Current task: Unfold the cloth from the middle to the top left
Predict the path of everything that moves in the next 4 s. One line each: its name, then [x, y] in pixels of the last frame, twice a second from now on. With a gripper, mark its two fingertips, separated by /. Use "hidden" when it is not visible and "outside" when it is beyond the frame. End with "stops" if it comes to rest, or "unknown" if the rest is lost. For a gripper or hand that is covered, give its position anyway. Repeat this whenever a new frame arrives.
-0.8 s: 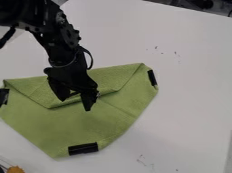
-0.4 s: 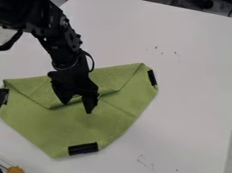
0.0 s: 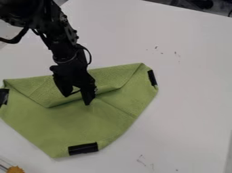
green cloth: [77, 107] [77, 105] [77, 104] [77, 102] [76, 96] [75, 89] [74, 86] stops
black robot gripper: [67, 96]/[87, 104] [69, 86]/[84, 93] [70, 76]/[80, 81] [72, 66]/[77, 69] [70, 57]/[74, 59] [67, 47]/[71, 49] [64, 39]/[72, 46] [67, 30]/[78, 38] [69, 19]/[84, 27]

